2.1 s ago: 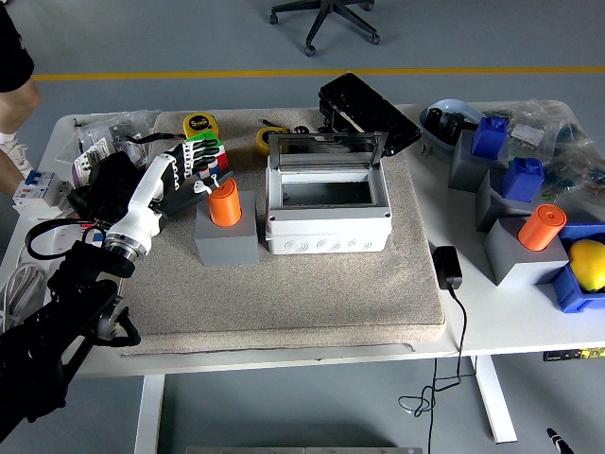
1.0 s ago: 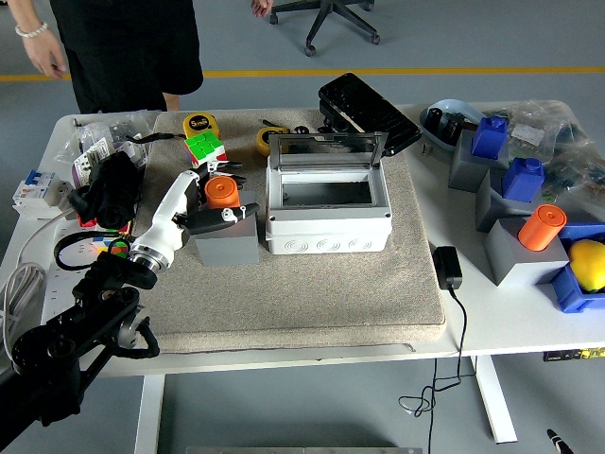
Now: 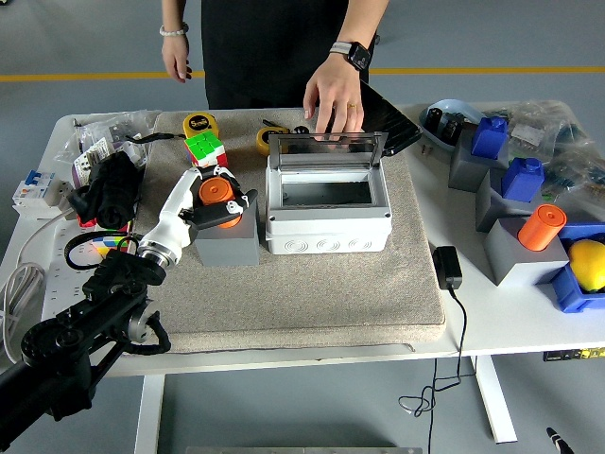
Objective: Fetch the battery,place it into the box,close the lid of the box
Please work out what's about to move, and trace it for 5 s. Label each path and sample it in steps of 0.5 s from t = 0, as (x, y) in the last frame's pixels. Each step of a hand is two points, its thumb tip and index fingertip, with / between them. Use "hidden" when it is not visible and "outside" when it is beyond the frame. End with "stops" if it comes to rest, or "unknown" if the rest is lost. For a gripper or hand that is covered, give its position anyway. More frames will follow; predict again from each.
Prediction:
orange cylindrical battery: (220, 201) (230, 201) (268, 176) (314, 179) (337, 178) (318, 181) (309, 196) (313, 204) stops
white plastic box: (328, 204) (328, 204) (328, 204) (328, 204) (328, 204) (328, 207) (328, 216) stops
left robot hand: (255, 193)/(239, 188) (264, 184)/(250, 184) (309, 173)/(293, 163) (356, 194)/(346, 166) (374, 197)/(371, 165) (354, 196)/(352, 165) (355, 200)/(359, 173) (377, 193)/(385, 149) (355, 112)/(346, 84) (230, 54)/(219, 43) (180, 67)/(173, 63)
human hand with bead bracelet on the left: (182, 78)/(185, 82) (207, 87)/(205, 94) (209, 96)/(205, 103) (205, 95)/(202, 102) (206, 96)/(202, 104) stops
human hand with wristwatch on the right: (307, 117)/(319, 138) (311, 131)/(322, 156) (312, 131)/(322, 156) (312, 131)/(322, 155) (311, 131)/(321, 155) (311, 131)/(321, 157) (309, 134)/(320, 165) (308, 136)/(320, 167) (309, 139)/(320, 170) stops

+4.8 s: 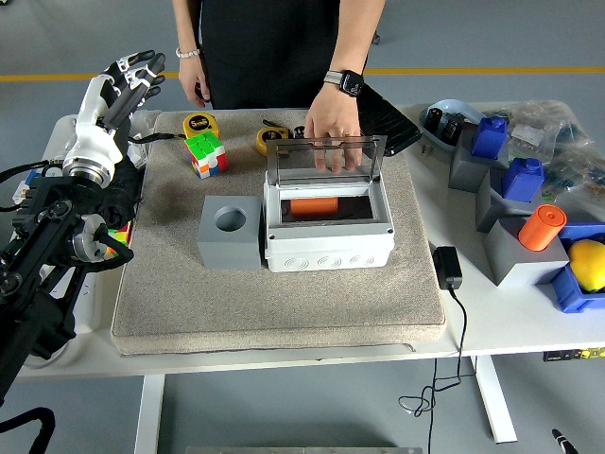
tinted transparent box lid: (325, 161) (325, 161) (325, 161) (326, 162) (327, 175) (326, 200) stops
left robot hand: (162, 57)/(154, 53) (208, 83)/(201, 77) (269, 100)/(260, 96) (322, 123)/(306, 115) (331, 144)/(316, 138) (329, 163)/(321, 159) (267, 100)/(281, 112) (149, 67)/(173, 82) (69, 47)/(99, 64) (54, 48)/(85, 64) (54, 49)/(86, 65)
human hand with bead bracelet on the left: (208, 99)/(204, 107) (208, 99)/(204, 107) (208, 100)/(204, 107) (209, 101)/(205, 109) (209, 100)/(206, 109) (207, 97)/(203, 105) (203, 80)/(200, 89) outside outside outside outside

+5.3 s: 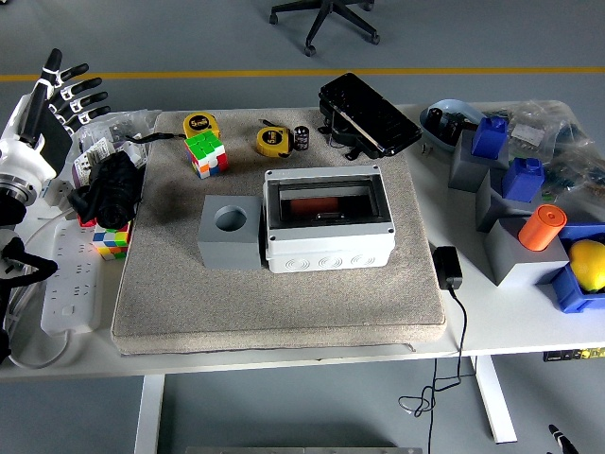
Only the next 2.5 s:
left robot hand: (57, 50)/(88, 67) (62, 50)/(93, 67) (71, 52)/(101, 69) (71, 50)/(101, 67) stops

